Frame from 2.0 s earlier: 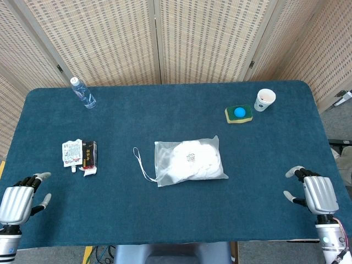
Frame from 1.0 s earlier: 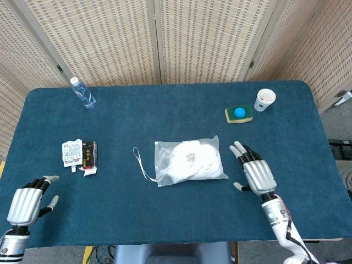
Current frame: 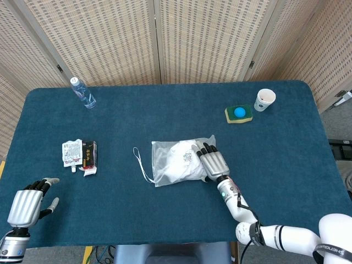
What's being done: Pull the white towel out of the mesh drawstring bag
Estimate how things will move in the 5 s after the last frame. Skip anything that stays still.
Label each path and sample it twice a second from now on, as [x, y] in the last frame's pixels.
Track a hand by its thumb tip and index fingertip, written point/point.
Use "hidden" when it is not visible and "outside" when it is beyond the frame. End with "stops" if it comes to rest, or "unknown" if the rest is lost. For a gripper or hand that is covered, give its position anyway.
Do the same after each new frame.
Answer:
translucent mesh bag: [185, 161] [178, 162] [178, 161] [190, 147] [194, 150] [185, 152] [178, 152] [173, 154] [168, 156] [166, 158] [165, 159]
white towel: [189, 161] [181, 162] [181, 162] [192, 149] [196, 151] [188, 153] [181, 153] [177, 154] [173, 156] [171, 157] [170, 158]
left robot hand: [58, 199]/[59, 180] [58, 200]/[60, 182] [59, 199]/[62, 180] [70, 186]/[72, 164] [97, 169]/[98, 145] [112, 163]/[113, 142] [125, 169]/[129, 148] [134, 172]/[137, 147] [130, 180]/[134, 152] [133, 182]/[137, 155] [133, 183]/[139, 157]
right robot hand: [202, 179]/[193, 146] [195, 177]/[183, 150] [194, 173]/[186, 151] [210, 164]/[201, 141] [219, 168]/[210, 144] [209, 171]/[199, 146] [202, 170]/[192, 146] [198, 172]/[188, 147] [195, 173]/[185, 150] [192, 174]/[182, 150] [190, 175]/[180, 151]

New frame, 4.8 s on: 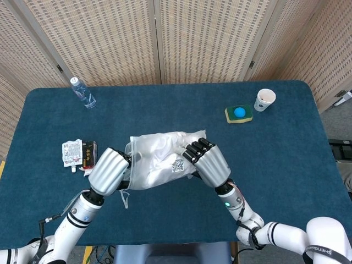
translucent mesh bag: [165, 159] [165, 159] [165, 159] [170, 157] [180, 158] [167, 167] [162, 171] stops
white towel: [170, 158] [169, 158] [170, 158] [170, 158] [171, 160] [159, 167] [153, 171] [152, 172] stops
left robot hand: [134, 183]/[139, 156] [133, 182]/[140, 158] [132, 179]/[139, 157] [131, 172]/[136, 154] [129, 167]/[133, 153] [129, 169]/[135, 153] [129, 171]/[135, 156] [128, 173]/[134, 158] stops
right robot hand: [190, 175]/[180, 151] [189, 175]/[179, 151] [190, 175]/[180, 151] [195, 173]/[185, 150] [205, 172]/[195, 150] [211, 167]/[199, 141] [214, 167]/[203, 141] [209, 167]/[199, 147] [200, 164]/[191, 147] [193, 160]/[185, 145] [188, 159]/[180, 146]

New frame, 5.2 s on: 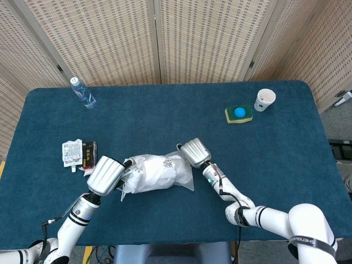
translucent mesh bag: [161, 173] [163, 172] [168, 168] [186, 162] [214, 159] [235, 156] [237, 154] stops
white towel: [151, 173] [152, 172] [153, 169] [153, 163] [153, 162] [149, 164] [144, 162] [145, 162] [149, 164] stops
left robot hand: [127, 175]/[133, 161] [125, 175]/[131, 161] [120, 171]/[126, 159] [109, 166]/[113, 151] [107, 163]/[110, 149] [99, 161]/[102, 146] [88, 160]/[88, 139] [88, 160]/[88, 139] [90, 162]/[92, 132] [83, 163]/[85, 136] [75, 164]/[77, 139]
right robot hand: [186, 158]/[178, 147] [186, 158]/[180, 150] [193, 156]/[188, 147] [214, 153]/[210, 144] [244, 151]/[239, 139] [266, 149]/[262, 136] [268, 147]/[264, 130] [267, 146]/[261, 115] [266, 147]/[262, 111] [268, 149]/[267, 119] [271, 151]/[272, 132]

